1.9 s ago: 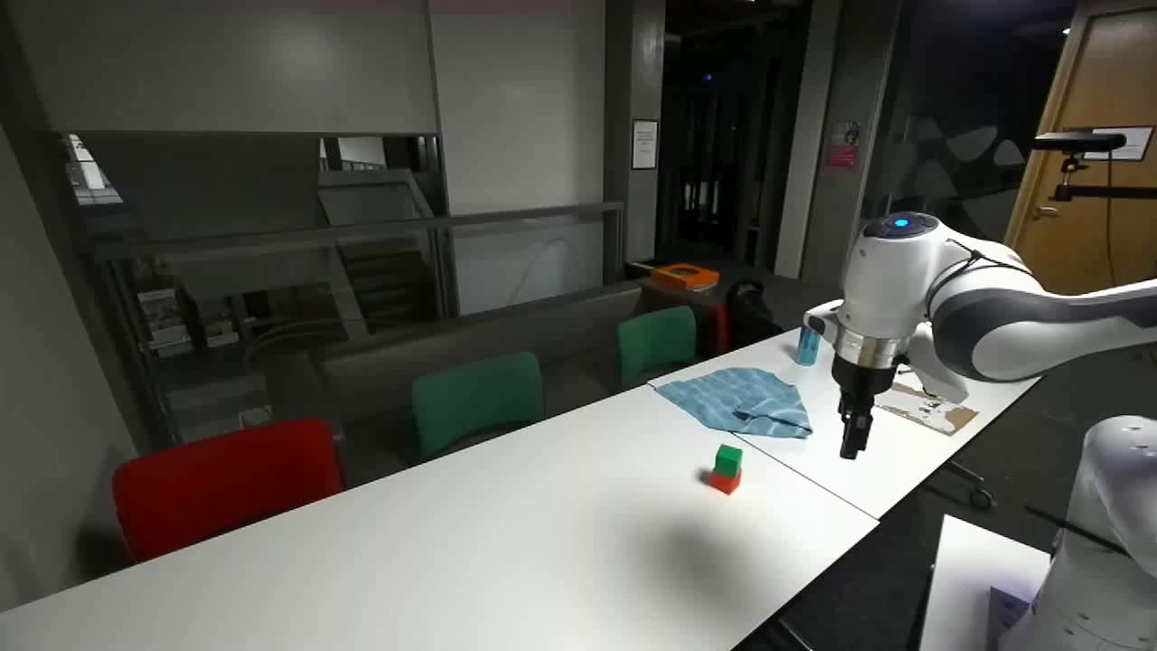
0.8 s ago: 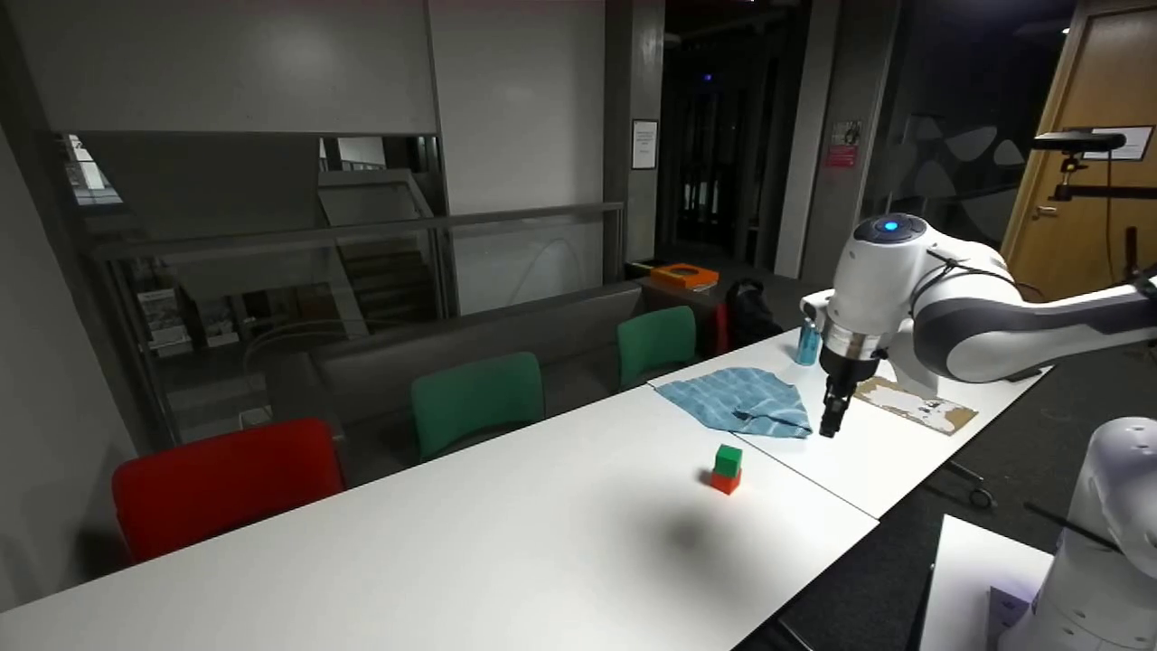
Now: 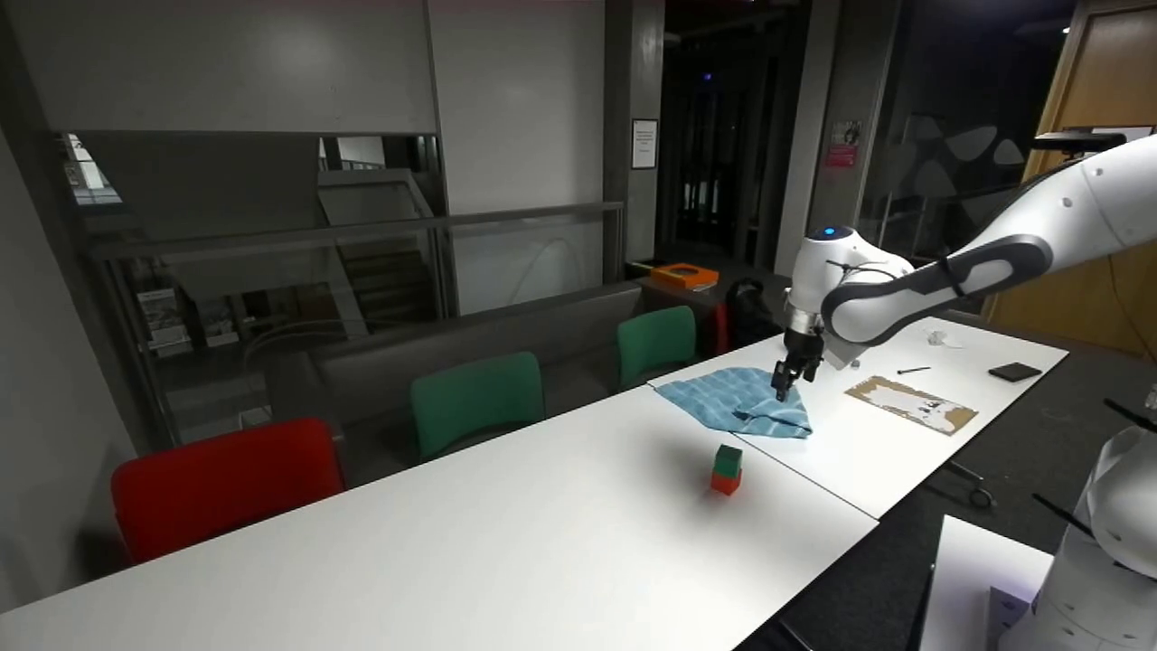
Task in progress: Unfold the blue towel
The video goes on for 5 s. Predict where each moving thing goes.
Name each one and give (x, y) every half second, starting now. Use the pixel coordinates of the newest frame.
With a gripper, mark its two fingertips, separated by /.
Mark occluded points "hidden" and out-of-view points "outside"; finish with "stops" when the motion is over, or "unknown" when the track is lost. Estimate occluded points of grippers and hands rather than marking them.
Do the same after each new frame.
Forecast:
gripper: (805, 380)/(780, 399) (801, 386)/(775, 404) (801, 383)/(774, 400) (800, 385)/(772, 398) (795, 392)/(769, 406) (792, 391)/(766, 406) (786, 385)/(763, 400) (771, 383)/(752, 400) (764, 390)/(748, 407) stops

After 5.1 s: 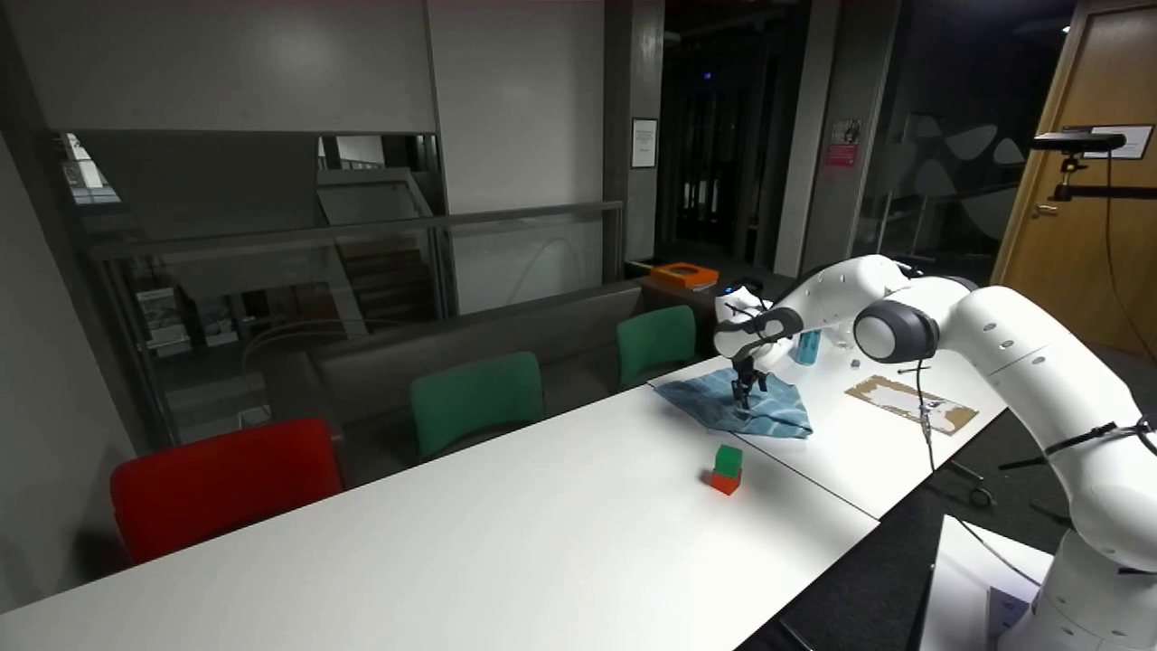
gripper: (763, 392)/(748, 409) (762, 394)/(746, 410) (770, 397)/(752, 413) (776, 405)/(758, 419) (773, 411)/(763, 419) (766, 413)/(766, 413) (766, 391)/(765, 391) (787, 381)/(787, 381) (800, 406)/(800, 406) (806, 418)/(806, 418) (808, 413)/(808, 413)

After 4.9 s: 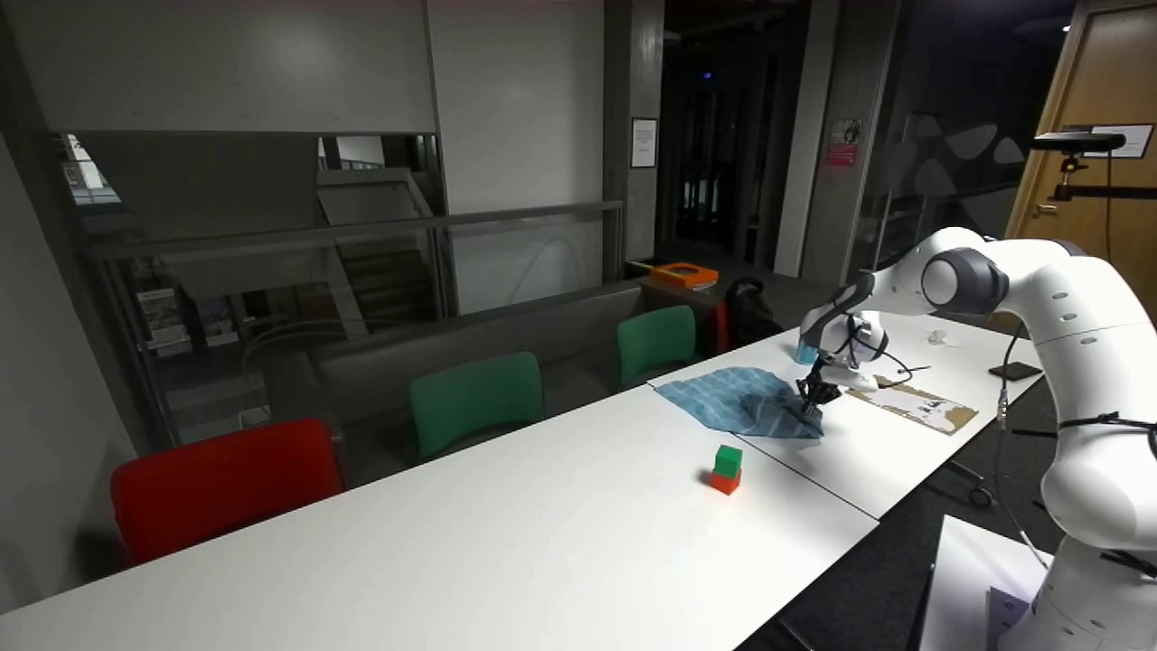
gripper: (806, 414)/(805, 414) (824, 416)/(823, 416) (821, 415)/(821, 415) (822, 416)/(821, 416) (836, 414)/(835, 414) (855, 423)/(855, 423) (850, 428)/(850, 427) (854, 432)/(854, 431) (861, 426)/(861, 426) (874, 432)/(869, 428) (885, 439)/(866, 421)

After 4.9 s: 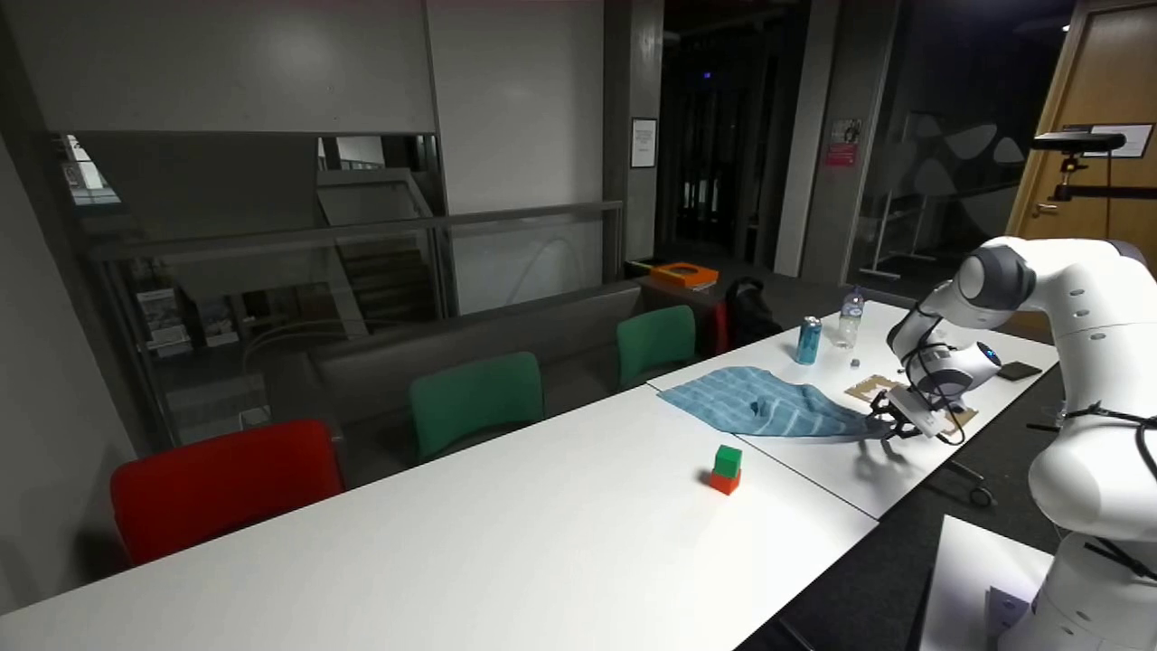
gripper: (884, 438)/(868, 423) (896, 431)/(871, 406) (910, 419)/(882, 396) (923, 431)/(888, 417) (924, 433)/(888, 421) (931, 425)/(895, 418) (931, 388)/(894, 388) (896, 368)/(864, 374) (869, 373)/(843, 386) (859, 368)/(840, 387) (858, 367)/(840, 386)

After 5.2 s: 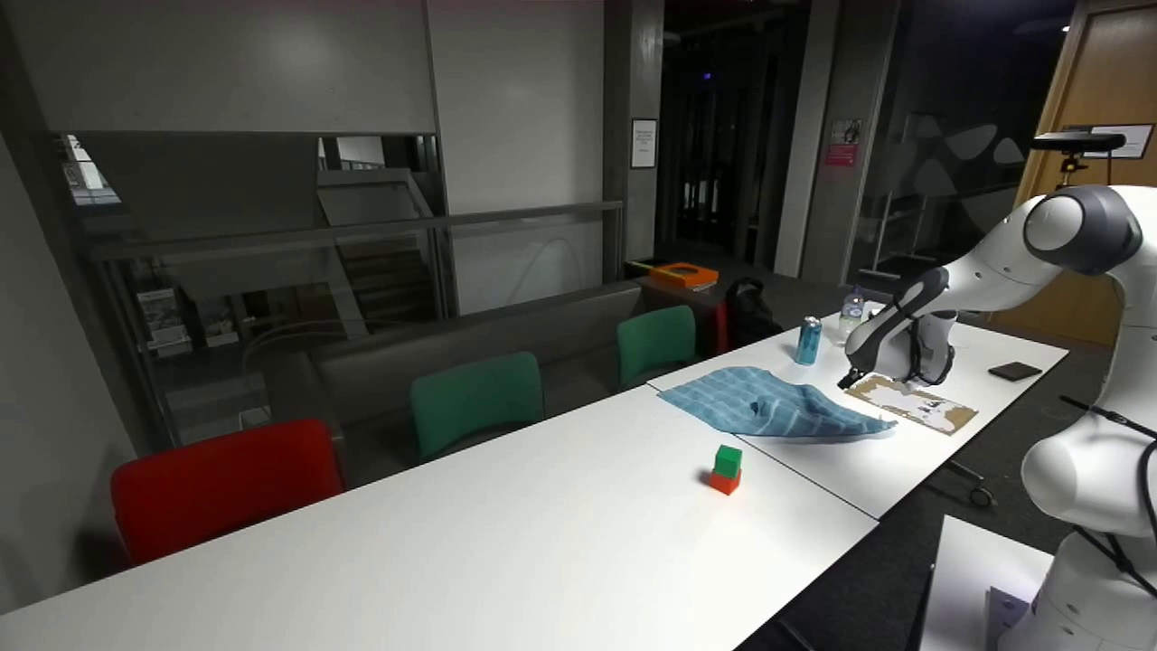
gripper: (858, 367)/(840, 386) (858, 368)/(839, 387) (852, 376)/(826, 387) (838, 380)/(807, 386) (804, 360)/(774, 368) (795, 360)/(767, 369) (785, 356)/(759, 366) (801, 378)/(778, 390) (813, 397)/(797, 413) stops

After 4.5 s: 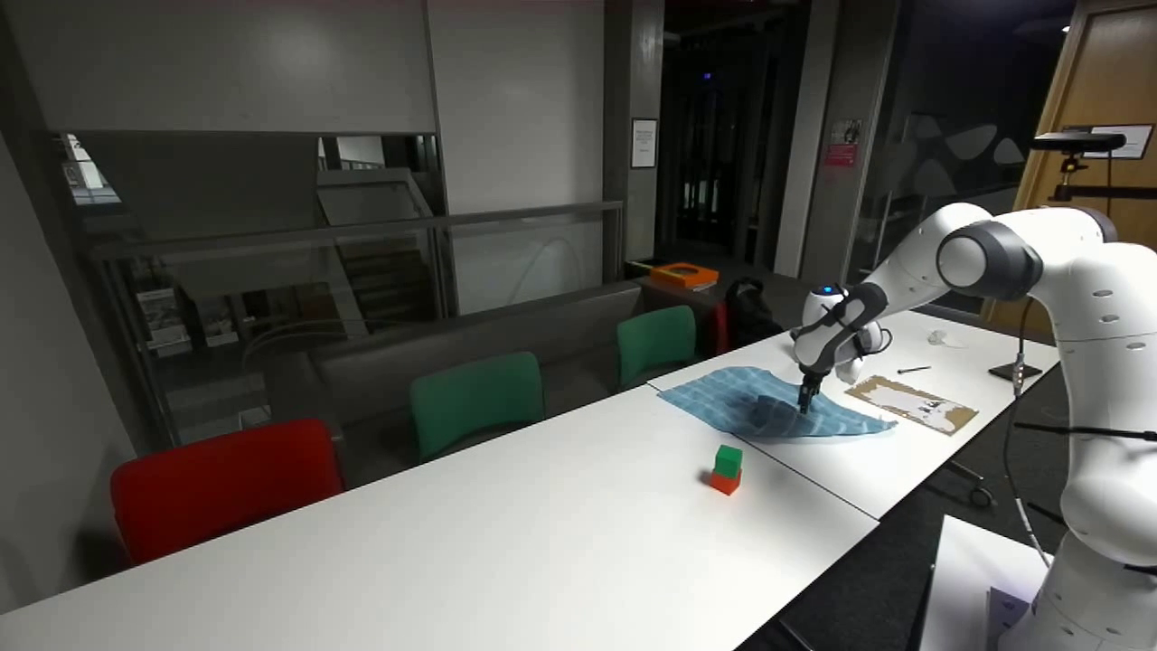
gripper: (813, 393)/(803, 413) (808, 392)/(799, 412) (791, 392)/(783, 413) (790, 385)/(784, 406) (788, 370)/(780, 388) (776, 363)/(769, 380) (769, 389)/(764, 405) (772, 404)/(766, 419) (771, 411)/(767, 422) (768, 415)/(767, 417) (773, 402)/(773, 402)

